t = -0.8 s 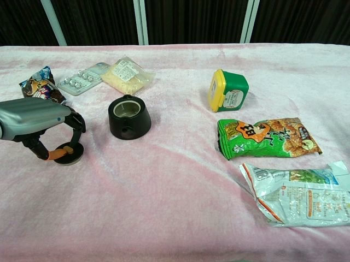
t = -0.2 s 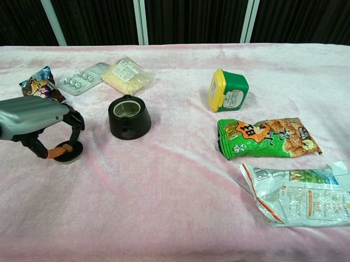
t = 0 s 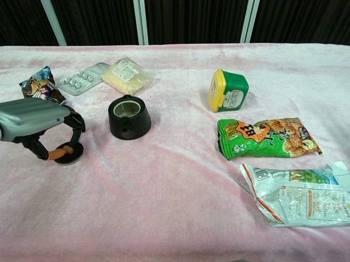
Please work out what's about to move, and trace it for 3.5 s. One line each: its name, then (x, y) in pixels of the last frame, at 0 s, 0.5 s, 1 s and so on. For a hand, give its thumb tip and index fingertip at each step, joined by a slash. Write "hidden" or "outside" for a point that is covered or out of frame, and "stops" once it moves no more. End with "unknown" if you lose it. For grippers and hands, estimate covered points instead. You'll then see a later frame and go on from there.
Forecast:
black teapot lid with brown knob: (69, 154) (69, 149) (90, 97) (124, 96) (125, 108) stops
five-fingered robot hand: (65, 151)/(72, 146) (66, 147)/(72, 142) (86, 94)/(92, 90) (120, 93)/(126, 88) (121, 106)/(126, 102) (124, 106)/(129, 102) (122, 100)/(136, 81) (82, 68)/(102, 38)

